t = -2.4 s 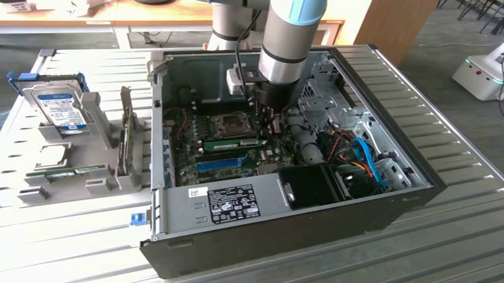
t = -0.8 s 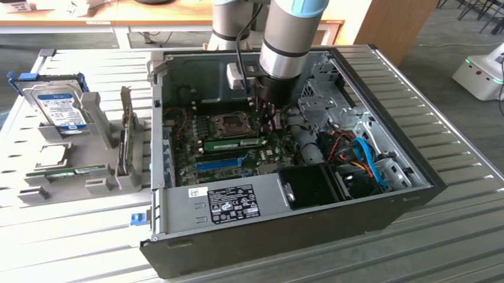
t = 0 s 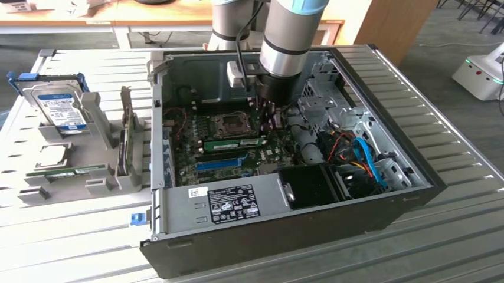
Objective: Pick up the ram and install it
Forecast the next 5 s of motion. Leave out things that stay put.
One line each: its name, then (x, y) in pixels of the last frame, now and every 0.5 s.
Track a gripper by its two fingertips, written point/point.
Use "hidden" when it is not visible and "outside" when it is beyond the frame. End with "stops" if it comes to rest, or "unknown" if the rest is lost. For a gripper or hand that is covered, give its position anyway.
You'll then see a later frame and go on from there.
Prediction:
robot gripper: (263, 134)/(267, 132) (263, 133)/(267, 132) (263, 133)/(267, 131) (262, 133)/(266, 131) (259, 133)/(263, 131) (256, 133)/(260, 132) (252, 134)/(256, 132) (248, 134)/(252, 132) (244, 134)/(248, 133) (240, 135)/(244, 133) (235, 135)/(239, 134)

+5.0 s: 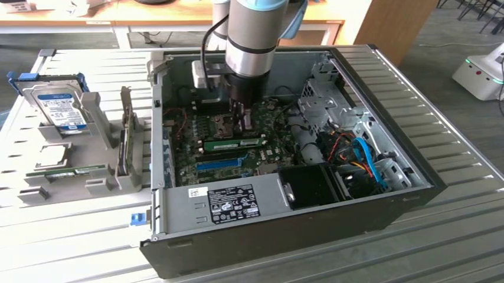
robot gripper: (235, 135)/(239, 134) (232, 136)/(235, 135) (228, 137)/(232, 135) (227, 137)/(231, 135) (226, 137)/(230, 136) stops

